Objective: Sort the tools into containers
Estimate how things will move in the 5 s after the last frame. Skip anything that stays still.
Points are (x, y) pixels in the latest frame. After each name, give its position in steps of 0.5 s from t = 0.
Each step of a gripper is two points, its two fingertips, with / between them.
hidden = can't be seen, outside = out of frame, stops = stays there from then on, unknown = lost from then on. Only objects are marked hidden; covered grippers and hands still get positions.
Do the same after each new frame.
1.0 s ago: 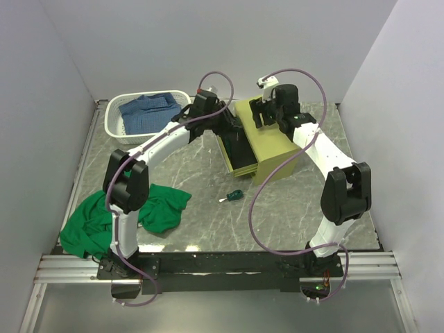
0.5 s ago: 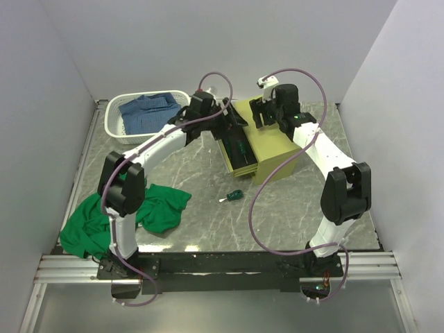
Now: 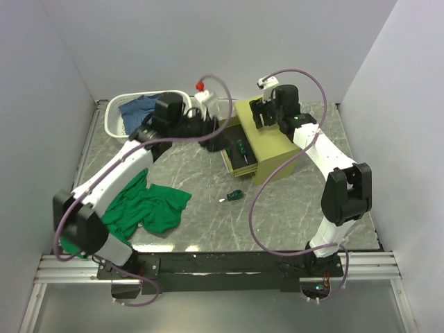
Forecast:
stubby green screwdriver: (232, 196) (232, 196) (232, 196) (232, 196) (232, 196) (232, 196) (232, 196) (232, 196) (234, 196) (225, 195) (232, 129)
robot's left gripper: (226, 136)/(234, 145) (221, 186)/(224, 202) (230, 187)/(233, 203) (239, 187)/(241, 199) (239, 185)/(242, 200) (230, 171)/(239, 183) (225, 179)/(232, 191) (223, 186)/(230, 201) (231, 191)/(236, 203) (224, 194)/(225, 198) (228, 133)/(231, 136)
robot's right gripper: (254, 118)/(271, 110) (254, 118)/(271, 111) (255, 120)/(272, 112) (260, 122)/(277, 115) (261, 122)/(278, 115) stops

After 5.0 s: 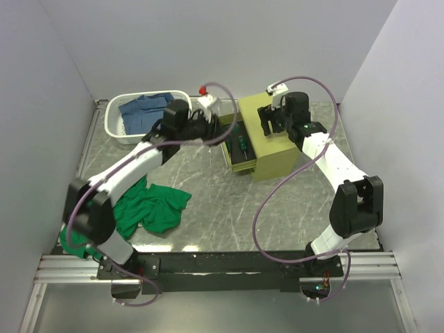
stubby green screwdriver: (232, 129) (236, 126) (239, 129) (242, 133) (238, 137) (238, 137) (239, 133) hidden hidden hidden hidden
robot's left gripper: (228, 133)/(231, 136) (237, 132)/(240, 130) (234, 133)/(242, 126) (223, 115)/(234, 110) (201, 148)/(201, 148) (207, 145)/(207, 145) (224, 150)/(224, 150) (243, 148)/(243, 148) (217, 144)/(235, 143) (192, 116)/(214, 118) (180, 106)/(203, 110)
robot's right gripper: (263, 125)/(280, 117) (263, 125)/(280, 117) (262, 125)/(280, 117) (262, 124)/(279, 116) (260, 121)/(277, 114) (276, 113)/(293, 109) (296, 121)/(313, 117) (288, 140)/(304, 135) (288, 139)/(309, 135) (293, 132)/(316, 132) (305, 136)/(331, 138)

